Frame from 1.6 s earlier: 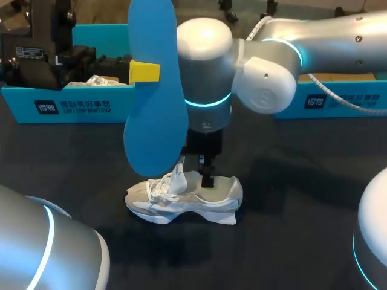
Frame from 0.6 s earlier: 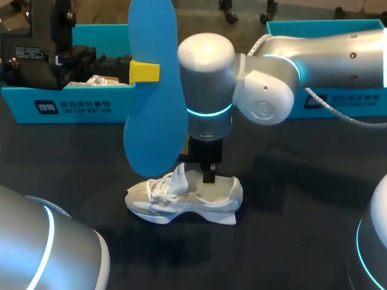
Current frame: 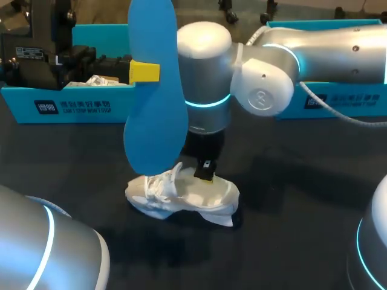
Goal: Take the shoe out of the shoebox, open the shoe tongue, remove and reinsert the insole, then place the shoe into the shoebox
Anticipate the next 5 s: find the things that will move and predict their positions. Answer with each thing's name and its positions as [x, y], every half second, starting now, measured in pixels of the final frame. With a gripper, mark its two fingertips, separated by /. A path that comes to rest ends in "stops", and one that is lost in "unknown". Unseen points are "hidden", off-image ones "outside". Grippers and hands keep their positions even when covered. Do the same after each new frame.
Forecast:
white and beige sneaker: [183, 195] [182, 192] [180, 188] [180, 187] [190, 188] [195, 192] [197, 195] stops
robot's right gripper: [209, 183]/[210, 182] [207, 183]/[207, 182] [205, 183]/[207, 182] [199, 191]/[201, 191] [205, 200]/[207, 200] [211, 203]/[212, 203] [211, 210]/[212, 210] [200, 210]/[219, 211] [197, 190]/[228, 195] [206, 161]/[232, 171] [230, 141]/[245, 155]

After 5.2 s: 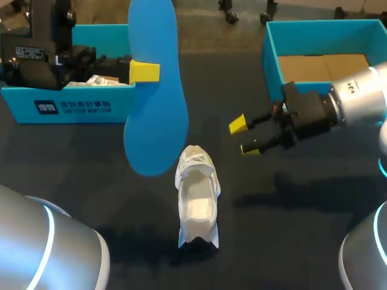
black and blue insole: [155, 86] [155, 86] [158, 63] [160, 56] [155, 66] [152, 83] [154, 93] [157, 103] [159, 113] [167, 123] [174, 127]
robot's left gripper: [159, 72]/[159, 73] [159, 72]/[159, 72] [159, 55]/[159, 56] [161, 58]/[160, 60] [157, 69]/[157, 72] [152, 88]/[152, 90] [158, 103]/[158, 105] [155, 115]/[155, 116] [158, 121]/[158, 122] [166, 131]/[166, 132] [173, 136]/[173, 137]
robot's right gripper: [231, 132]/[241, 150] [222, 114]/[228, 138] [219, 113]/[224, 138] [219, 113]/[224, 137] [219, 113]/[224, 137] [219, 113]/[224, 137] [219, 113]/[224, 137] [219, 113]/[224, 137] [219, 113]/[224, 137] [219, 113]/[224, 137] [208, 109]/[214, 135]

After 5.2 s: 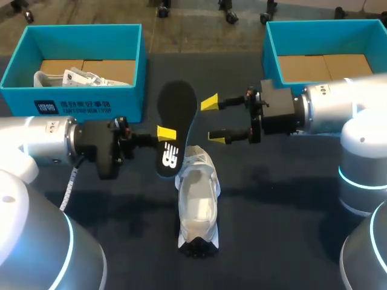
black and blue insole: [176, 128] [178, 128] [179, 128] [179, 128] [179, 129] [178, 127] [179, 129] [183, 132] stops
robot's left gripper: [176, 136]/[176, 137] [178, 137]/[179, 138] [179, 137]/[179, 137] [179, 137]/[179, 138] [179, 137]/[179, 137] [178, 137]/[179, 138] [164, 128]/[165, 143] [147, 114]/[142, 137] [144, 86]/[132, 109] [151, 77]/[131, 98] [173, 62]/[144, 81]
robot's right gripper: [201, 109]/[208, 135] [187, 105]/[195, 132] [179, 109]/[188, 132] [178, 116]/[183, 126] [181, 121]/[183, 127] [181, 124]/[181, 125] [182, 127]/[183, 128] [186, 130]/[187, 131] stops

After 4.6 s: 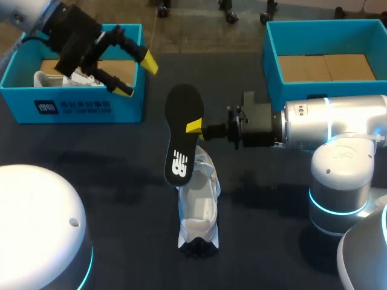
robot's left gripper: [154, 72]/[133, 93] [178, 63]/[148, 82] [205, 64]/[169, 78] [209, 71]/[169, 76] [212, 70]/[172, 73] [196, 66]/[158, 80] [178, 68]/[147, 94] [164, 76]/[142, 105] [153, 94]/[139, 121] [157, 100]/[150, 128] [161, 106]/[161, 134]

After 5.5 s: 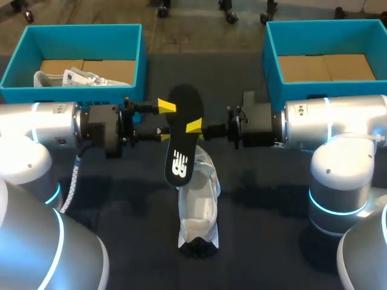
black and blue insole: [183, 133] [183, 133] [183, 134] [182, 136] [172, 145] [162, 154] [165, 175] [163, 186] [157, 211] [166, 223] [173, 228]
robot's left gripper: [175, 109]/[176, 131] [182, 113]/[182, 123] [187, 116]/[186, 119] [187, 118]/[186, 120] [177, 126]/[177, 127] [169, 141]/[168, 142] [178, 162]/[177, 164] [178, 168]/[177, 170] [174, 194]/[174, 197] [183, 207]/[183, 210] [189, 215]/[189, 218]
robot's right gripper: [187, 130]/[187, 131] [187, 130]/[187, 131] [187, 130]/[187, 131] [188, 127]/[189, 130] [198, 128]/[209, 131] [220, 127]/[230, 123] [237, 135]/[243, 117] [246, 144]/[247, 116] [250, 171]/[238, 136] [244, 179]/[228, 143] [237, 197]/[223, 161]

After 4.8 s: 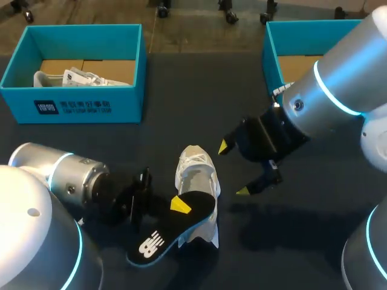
black and blue insole: [171, 228] [175, 228] [179, 228] [181, 227] [181, 226] [181, 226] [181, 226] [182, 222] [188, 218] [193, 214] [195, 212]
robot's left gripper: [189, 213]/[188, 216] [189, 214]/[189, 217] [196, 213]/[195, 215] [193, 214]/[193, 217] [194, 214]/[194, 217] [193, 214]/[193, 217] [192, 215]/[192, 217] [193, 212]/[193, 215] [197, 210]/[197, 212] [198, 206]/[198, 208] [198, 205]/[198, 207]
robot's right gripper: [239, 191]/[223, 156] [237, 201]/[226, 166] [229, 213]/[224, 179] [228, 218]/[227, 185] [227, 227]/[228, 194] [221, 231]/[223, 199] stops

